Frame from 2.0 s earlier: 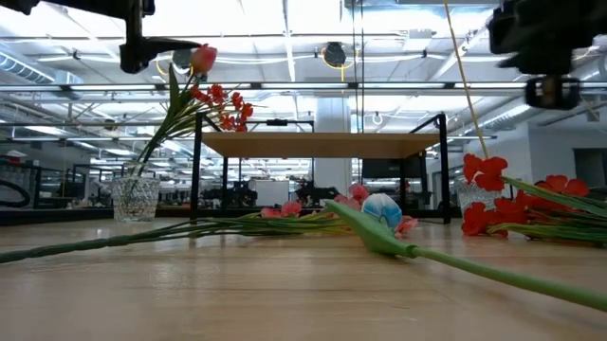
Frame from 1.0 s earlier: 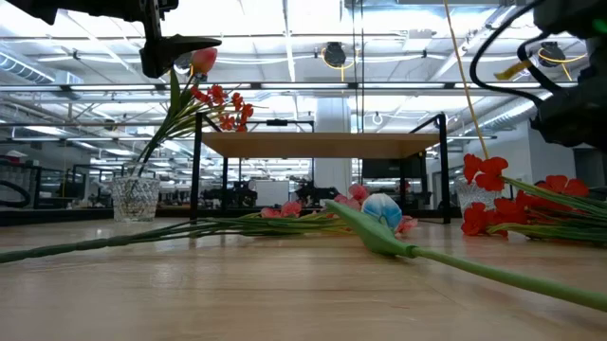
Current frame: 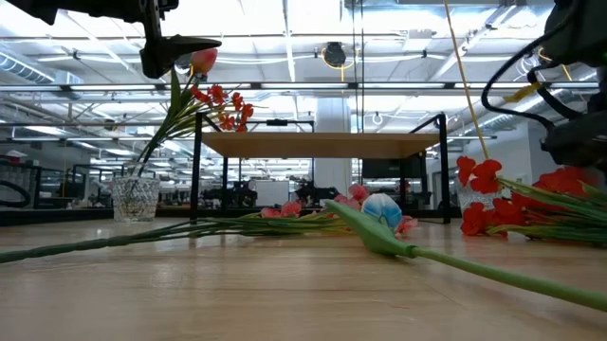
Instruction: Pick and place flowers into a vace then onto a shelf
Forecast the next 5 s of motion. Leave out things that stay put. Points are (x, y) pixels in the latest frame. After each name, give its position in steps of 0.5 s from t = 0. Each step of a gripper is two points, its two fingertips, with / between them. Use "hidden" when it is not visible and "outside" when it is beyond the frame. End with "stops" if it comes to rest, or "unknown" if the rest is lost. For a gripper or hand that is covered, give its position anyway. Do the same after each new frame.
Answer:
black tulip: hidden hidden hidden (495, 99) (466, 83) (465, 81) (464, 79) (470, 80) (480, 83) (481, 88) (479, 94)
robot's left gripper: (221, 41)/outside (221, 41)/outside (222, 42)/outside (222, 44)/outside (222, 47)/outside (221, 52)/outside (222, 57)/outside (222, 57)/outside (222, 58)/outside (223, 65)/(229, 7) (223, 65)/(229, 7)
robot's right gripper: outside (601, 155)/(601, 155) (513, 87)/(513, 87) (471, 53)/(471, 53) (450, 30)/(450, 30) (448, 33)/(448, 33) (448, 27)/(448, 27) (457, 16)/(457, 16) (464, 29)/(464, 29) (464, 31)/(464, 31) (464, 38)/(464, 38)

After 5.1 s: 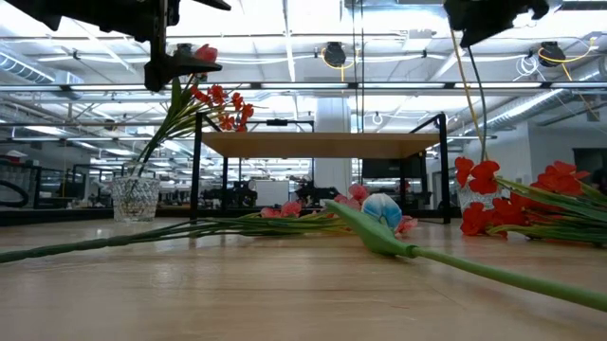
black tulip: (479, 95) (473, 118) (444, 130) stops
red flower bunch: (552, 208) (552, 208) (552, 208) (552, 208) (552, 208) (552, 208) (552, 208) (552, 211) (554, 212) (550, 207) (524, 165)
robot's right gripper: (463, 46)/(463, 46) (455, 86)/(456, 86) (440, 82)/(454, 84) (422, 27)/(438, 43) (400, 15)/(409, 41) (485, 10)/(509, 52) (603, 97)/outside (600, 205)/outside outside outside (548, 166)/(548, 166)

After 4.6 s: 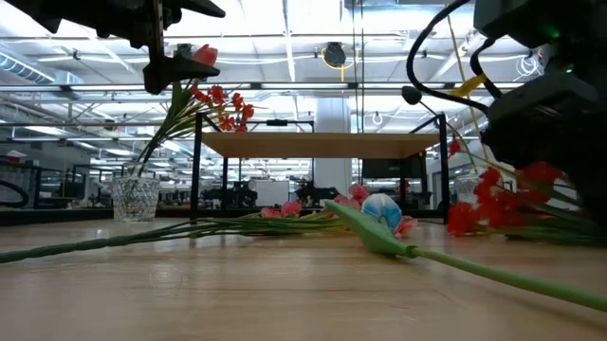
black tulip: (447, 132) (447, 132) (447, 132) (447, 132) (447, 132) (448, 132) (449, 132) (451, 132) (438, 131) stops
red flower bunch: (548, 206) (518, 154) (488, 103) (472, 63) (470, 64) (469, 80) (469, 95) (469, 111) (458, 114) (452, 115) (451, 116)
robot's right gripper: (605, 238)/(605, 238) (535, 151)/(536, 152) (478, 99)/(479, 99) (461, 46)/(461, 46) (467, 61)/(468, 61) (461, 68)/(461, 68) (458, 85)/(458, 85) (465, 119)/(465, 119) (453, 128)/(457, 128) (444, 120)/(460, 125) (436, 80)/(456, 91)

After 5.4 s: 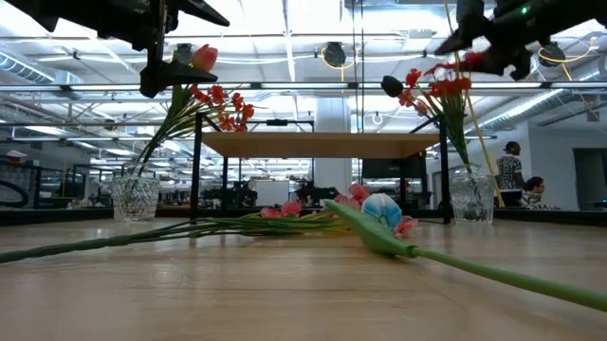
blue tulip with green leaf: (432, 248) (432, 248) (432, 248) (432, 248) (432, 248) (432, 248) (432, 248) (428, 245) (431, 240) (434, 234) (438, 158)
robot's right gripper: (436, 50)/(453, 65) outside/(436, 20) outside/(422, 21) (410, 26)/(417, 72) (405, 48)/(423, 97) (388, 96)/(414, 144) (383, 175)/(418, 217) (356, 172)/(389, 207) (343, 217)/(378, 244) (371, 235)/(373, 236) (377, 119)/(377, 120)

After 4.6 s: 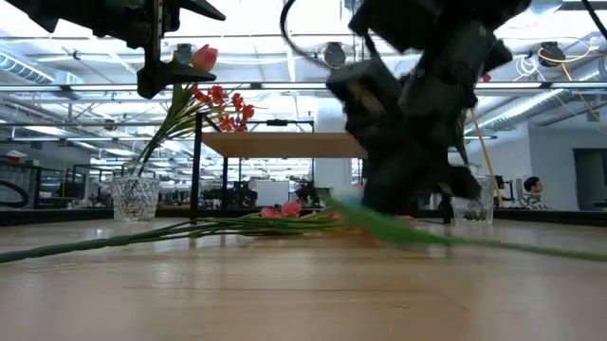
red flower bunch: (452, 114) (452, 114) (452, 114) (455, 114) (457, 114) (459, 115) (459, 116) (459, 117) (461, 117) (478, 118) (493, 107)
blue tulip with green leaf: (434, 233) (440, 130) (459, 90) (463, 90) (465, 96) (467, 101) (467, 101) (467, 102) (465, 100) (463, 95) (454, 90)
robot's left gripper: (217, 76)/(224, 17) (217, 75)/(224, 17) (217, 75)/(224, 17) (217, 77)/(225, 20) (217, 77)/(226, 21) (217, 79)/(228, 26) (217, 80)/(227, 27) (217, 80)/(227, 26) (216, 80)/(228, 28) stops
robot's right gripper: (363, 211)/(364, 212) (391, 93)/(391, 93) (445, 50)/(445, 50) (457, 66)/(457, 66) (465, 65)/(465, 65) (464, 60)/(464, 60) (463, 61)/(463, 61) (463, 61)/(463, 61) (463, 58)/(463, 58) (462, 53)/(462, 53) (449, 41)/(449, 41)

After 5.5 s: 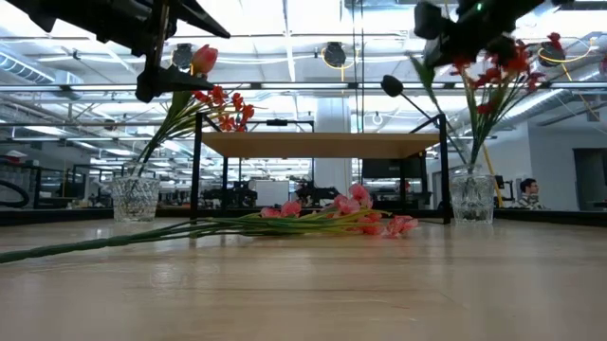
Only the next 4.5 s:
blue tulip with green leaf: (440, 106) (430, 93) (432, 101) (433, 102) (438, 114) (444, 126) (446, 132) (446, 134) (445, 132) (447, 127)
robot's right gripper: (430, 65)/(430, 65) (417, 45)/(417, 45) (421, 64)/(421, 64) (425, 55)/(425, 55) (435, 72)/(435, 72) (439, 93)/(439, 93) (441, 110)/(441, 110) (431, 102)/(440, 105) (416, 87)/(435, 96) (426, 76)/(445, 82)

